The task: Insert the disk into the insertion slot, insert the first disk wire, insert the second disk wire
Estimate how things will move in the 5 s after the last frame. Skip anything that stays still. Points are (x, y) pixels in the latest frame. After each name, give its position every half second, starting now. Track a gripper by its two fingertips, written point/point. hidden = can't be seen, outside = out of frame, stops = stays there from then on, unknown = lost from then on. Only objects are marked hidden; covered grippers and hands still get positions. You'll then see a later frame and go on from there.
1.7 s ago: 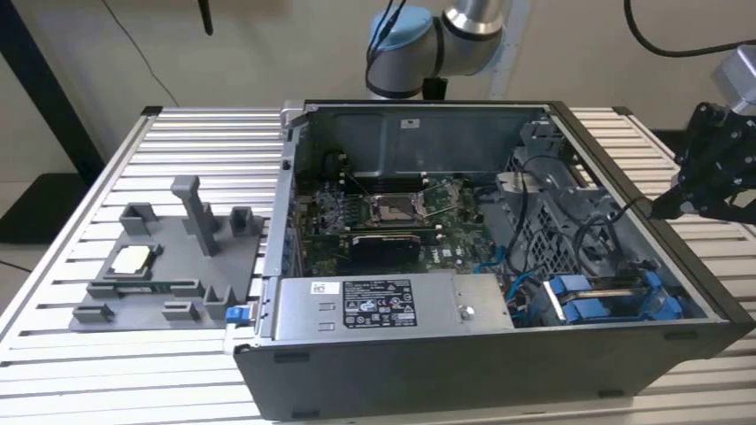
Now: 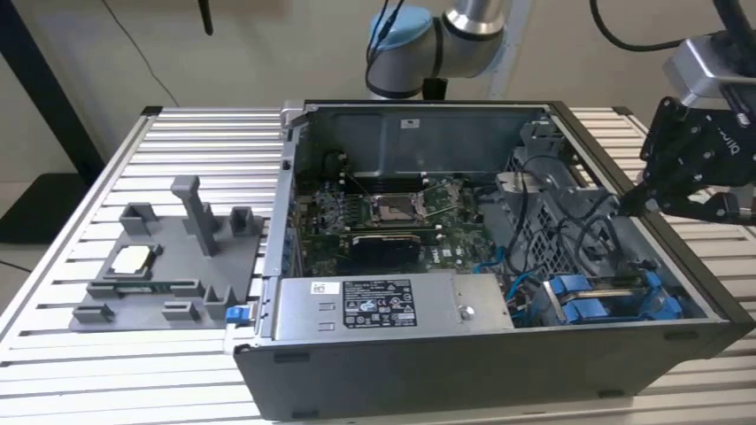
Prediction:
gripper: (626, 205)/(628, 210) (610, 209)/(612, 214) (610, 222)/(613, 227) (611, 230)/(614, 235) (614, 233)/(617, 239) (619, 242)/(622, 247) (621, 247)/(624, 253) (621, 252)/(623, 257) (618, 257)/(621, 263) (618, 261)/(621, 267) (619, 264)/(622, 269)

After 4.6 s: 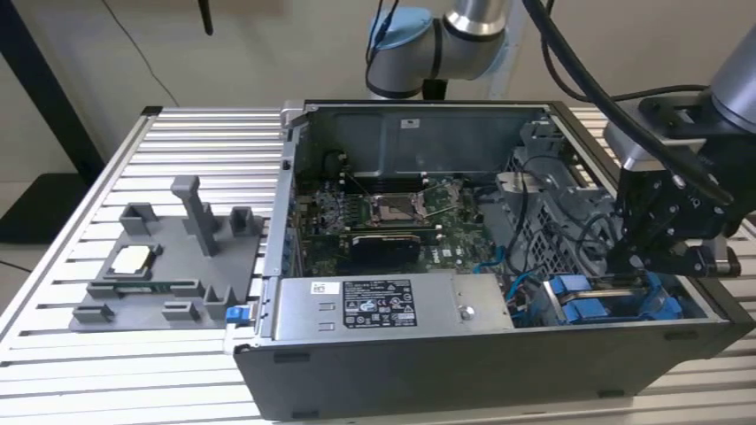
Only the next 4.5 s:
gripper: (619, 262)/(622, 267) (618, 264)/(621, 269) (617, 264)/(620, 269) (615, 266)/(618, 272) (614, 268)/(617, 273) (612, 271)/(615, 276) (609, 269)/(615, 280) (619, 256)/(625, 268) (625, 248)/(631, 260) (629, 248)/(635, 259)

